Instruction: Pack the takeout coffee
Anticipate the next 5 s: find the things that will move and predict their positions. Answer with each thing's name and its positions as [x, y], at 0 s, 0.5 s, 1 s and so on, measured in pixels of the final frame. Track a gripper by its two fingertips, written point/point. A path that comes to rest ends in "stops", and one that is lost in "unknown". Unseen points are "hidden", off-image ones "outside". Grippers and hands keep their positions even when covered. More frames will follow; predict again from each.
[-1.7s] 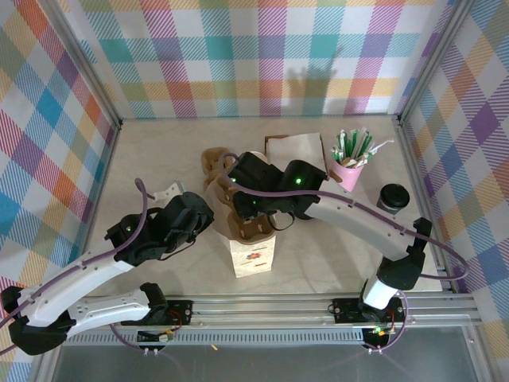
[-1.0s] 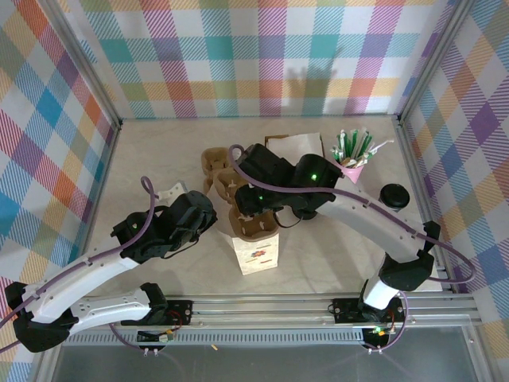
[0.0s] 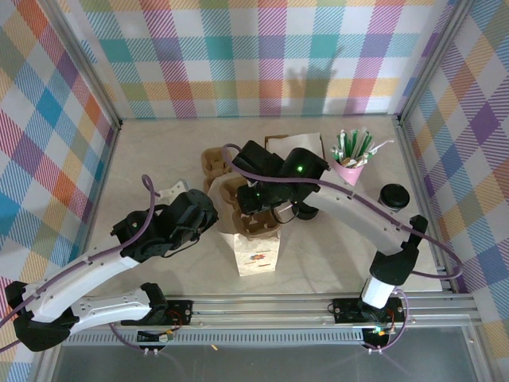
brown pulp cup carrier: [250, 208] [249, 207] [248, 206] [244, 205] [244, 206] [245, 208] [245, 210] [245, 213] [244, 214] [244, 216] [250, 220]
robot's right gripper: [246, 203]/[255, 200] [244, 197]/[253, 195] [244, 200]/[252, 197] [243, 198]/[252, 195] [244, 205]/[251, 201] [243, 205]/[251, 201] [241, 210]/[248, 205] [243, 211]/[249, 205] [240, 212]/[247, 206] [240, 217]/[247, 211] [246, 223]/[252, 217]

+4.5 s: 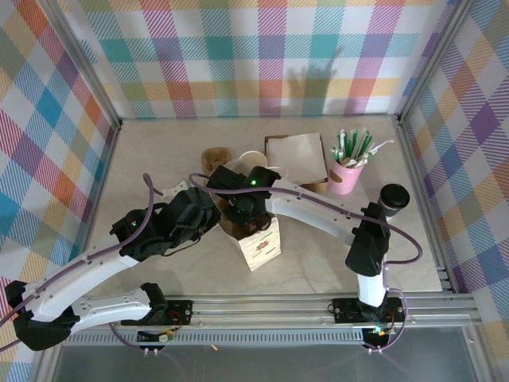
white paper bag: [249, 216] [251, 220] [251, 220] [251, 220] [250, 220] [250, 220] [250, 224] stops
brown pulp cup carrier: [244, 216] [250, 220] [250, 222] [251, 224] [251, 226] [251, 227] [252, 230] stops
robot's right gripper: [240, 217]/[247, 211] [246, 223]/[252, 218] [246, 225]/[253, 220] [248, 231]/[255, 226] [250, 233]/[257, 229] [250, 235]/[259, 230] [245, 232]/[260, 224] [250, 235]/[263, 229] [251, 244]/[263, 238] [243, 228]/[260, 220] [242, 209]/[259, 202]

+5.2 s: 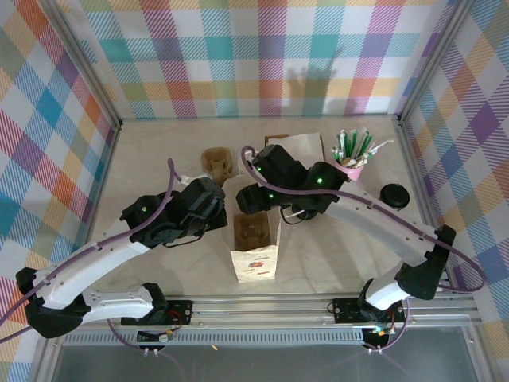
white paper bag: [252, 226] [254, 228] [250, 225] [256, 224] [245, 225] [243, 225] [239, 225] stops
brown pulp cup carrier: [252, 236] [252, 237] [236, 228] [254, 232] [247, 235] stops
robot's left gripper: [221, 212]/[221, 212] [226, 213]/[226, 213] [229, 204]/[229, 204] [229, 202]/[229, 202] [217, 208]/[226, 206] [204, 213]/[220, 210] [197, 216]/[212, 213] [200, 214]/[215, 211] [200, 217]/[215, 214] stops
robot's right gripper: [243, 200]/[260, 193] [272, 172]/[291, 165] [294, 150]/[314, 147] [296, 144]/[316, 142] [335, 150]/[360, 155] [389, 174]/[424, 188] [391, 188]/[417, 201] [388, 184]/[411, 197] [386, 186]/[408, 198] stops

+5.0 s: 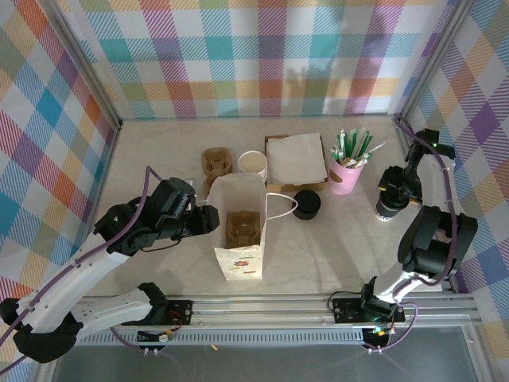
black lidded coffee cup: [391, 201] [391, 201] [391, 201] [391, 201] [391, 202] [382, 211] [357, 223] [340, 227] [335, 229] stops
robot's right gripper: [386, 189]/[410, 199] [384, 193]/[407, 202] [384, 193]/[407, 202] [384, 193]/[408, 202] [386, 194]/[406, 201] [378, 202]/[397, 210] [352, 212]/[372, 219] [330, 223]/[350, 227] [325, 223]/[352, 228] [326, 219]/[351, 219] [324, 221]/[350, 217]

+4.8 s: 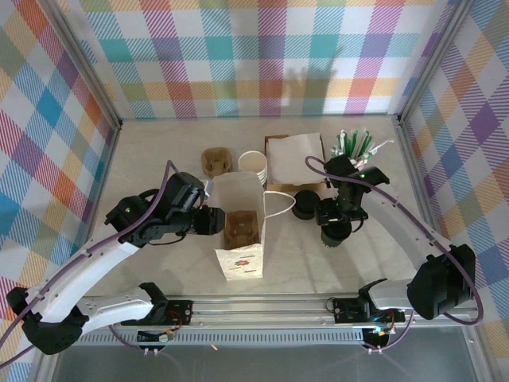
black lidded coffee cup: [335, 229] [335, 229] [335, 229] [335, 229] [335, 229] [334, 230] [332, 230] [330, 231] [330, 229] [331, 227] [330, 220]
robot's left gripper: [208, 218]/[221, 219] [207, 219]/[221, 220] [206, 220]/[220, 221] [206, 220]/[220, 221] [206, 220]/[220, 221] [206, 220]/[220, 221] [205, 220]/[219, 220] [196, 217]/[212, 217] [194, 213]/[211, 213] [189, 213]/[206, 213] [179, 217]/[198, 217]
robot's right gripper: [324, 220]/[350, 216] [325, 222]/[351, 220] [326, 224]/[351, 223] [325, 223]/[350, 224] [325, 225]/[350, 226] [327, 225]/[348, 227] [326, 224]/[347, 225] [324, 226]/[344, 226] [320, 228]/[340, 228] [322, 229]/[342, 229] [329, 213]/[352, 216]

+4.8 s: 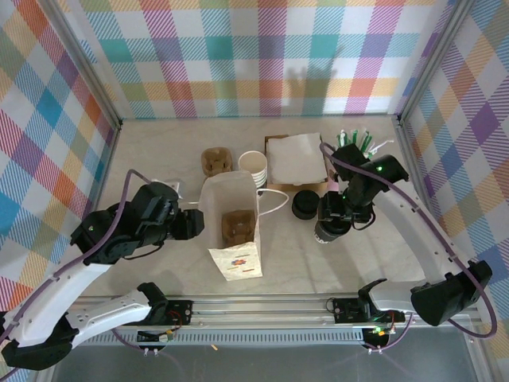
white paper bag: [231, 224] [229, 223] [234, 223] [235, 222] [235, 221] [239, 221] [244, 222] [247, 223] [249, 218] [262, 215] [261, 217]
brown pulp cup carrier: [239, 235] [237, 233] [237, 233] [237, 232] [235, 231] [236, 230] [238, 229] [241, 228] [244, 224] [257, 223] [258, 228]
black lidded coffee cup: [332, 225] [326, 213] [318, 199] [312, 189] [307, 180] [290, 182] [269, 188] [252, 193] [251, 197] [262, 203] [261, 205]
robot's left gripper: [183, 218]/[200, 218] [180, 218]/[200, 218] [191, 219]/[210, 219] [200, 205]/[211, 204] [208, 203]/[208, 203] [199, 201]/[199, 201] [216, 191]/[216, 191] [227, 193]/[227, 193] [229, 192]/[229, 192] [236, 191]/[237, 191] [236, 198]/[236, 198]
robot's right gripper: [325, 218]/[347, 219] [324, 201]/[347, 206] [313, 186]/[336, 190] [305, 179]/[328, 184] [305, 172]/[327, 178] [293, 160]/[314, 167] [268, 172]/[289, 177] [250, 179]/[272, 185] [248, 183]/[270, 190] [259, 190]/[282, 196] [255, 194]/[277, 198]

